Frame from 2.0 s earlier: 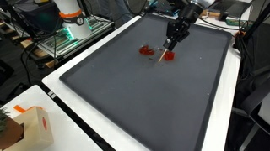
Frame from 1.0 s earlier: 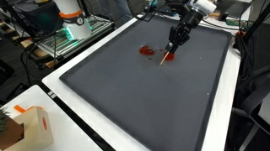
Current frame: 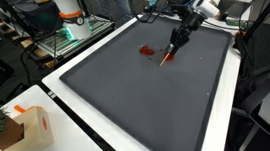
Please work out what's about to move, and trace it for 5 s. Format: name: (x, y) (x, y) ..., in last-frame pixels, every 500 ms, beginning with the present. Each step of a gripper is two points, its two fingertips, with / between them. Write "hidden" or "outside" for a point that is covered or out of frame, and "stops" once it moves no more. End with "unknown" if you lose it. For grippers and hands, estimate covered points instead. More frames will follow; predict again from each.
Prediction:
wooden stick: (165, 59) (167, 56) (174, 47) (178, 36) (178, 30) (178, 31) (178, 31) (175, 38) (170, 46) (168, 49) (168, 51)
gripper: (169, 53)/(170, 53) (171, 50)/(173, 51) (178, 41)/(179, 41) (182, 29)/(183, 28) (182, 23)/(183, 22) (181, 23)/(183, 22) (181, 24)/(183, 23) (177, 33)/(178, 32) (172, 42)/(173, 41) (171, 46)/(172, 44) (169, 47)/(170, 46)

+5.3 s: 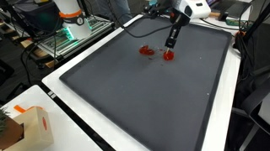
wooden stick: (168, 52) (167, 52) (168, 52) (171, 47) (175, 41) (177, 32) (175, 27) (173, 26) (174, 26) (176, 28) (178, 30)
gripper: (169, 47)/(170, 46) (169, 48)/(169, 47) (169, 48)/(169, 46) (171, 45)/(172, 43) (177, 36)/(177, 34) (179, 25)/(180, 24) (176, 19)/(177, 18) (175, 18)/(176, 17) (175, 18)/(176, 17) (178, 20)/(178, 19) (179, 26)/(179, 24)

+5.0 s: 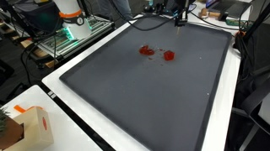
wooden stick: (178, 30) (178, 34) (178, 38) (177, 42) (175, 45) (173, 48) (173, 49) (174, 46) (176, 39) (176, 36) (174, 37)
gripper: (179, 26)/(179, 24) (179, 30)/(179, 28) (180, 34)/(180, 31) (178, 37)/(179, 34) (177, 39)/(177, 37) (176, 41)/(176, 39) (175, 42)/(175, 40) (176, 40)/(177, 37) (179, 35)/(179, 32) (177, 33)/(177, 31) (175, 34)/(176, 32)

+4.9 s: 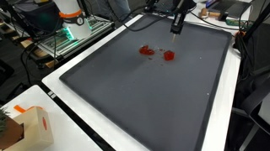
wooden stick: (174, 37) (174, 37) (173, 44) (169, 49) (164, 53) (162, 56) (162, 59) (163, 61) stops
gripper: (175, 34)/(176, 32) (175, 34)/(176, 32) (175, 39)/(177, 37) (170, 45)/(172, 44) (165, 48)/(167, 47) (164, 51)/(165, 51) (164, 55)/(165, 56) (166, 56)/(167, 57) stops

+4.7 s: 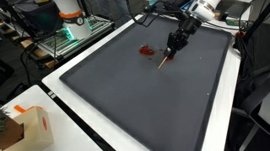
wooden stick: (163, 62) (163, 62) (164, 62) (168, 63) (172, 59) (176, 54) (176, 45) (174, 41) (173, 36) (174, 34) (176, 36)
gripper: (167, 56)/(168, 57) (167, 57)/(168, 57) (168, 57)/(169, 57) (172, 57)/(173, 57) (176, 55)/(177, 55) (179, 49)/(180, 48) (178, 38)/(179, 36) (176, 29)/(177, 27) stops

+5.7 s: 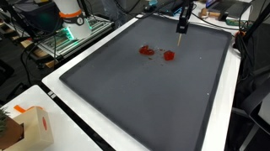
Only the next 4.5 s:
wooden stick: (180, 39) (176, 44) (175, 46) (173, 48) (172, 49) (171, 51) (171, 51) (171, 50) (172, 46) (175, 34)
gripper: (181, 33)/(182, 32) (178, 39)/(178, 38) (177, 40)/(178, 39) (175, 42)/(176, 41) (173, 45)/(174, 44) (172, 47)/(173, 46) (172, 48)/(173, 47) (172, 47)/(173, 46) (174, 42)/(175, 41) (177, 28)/(178, 27)

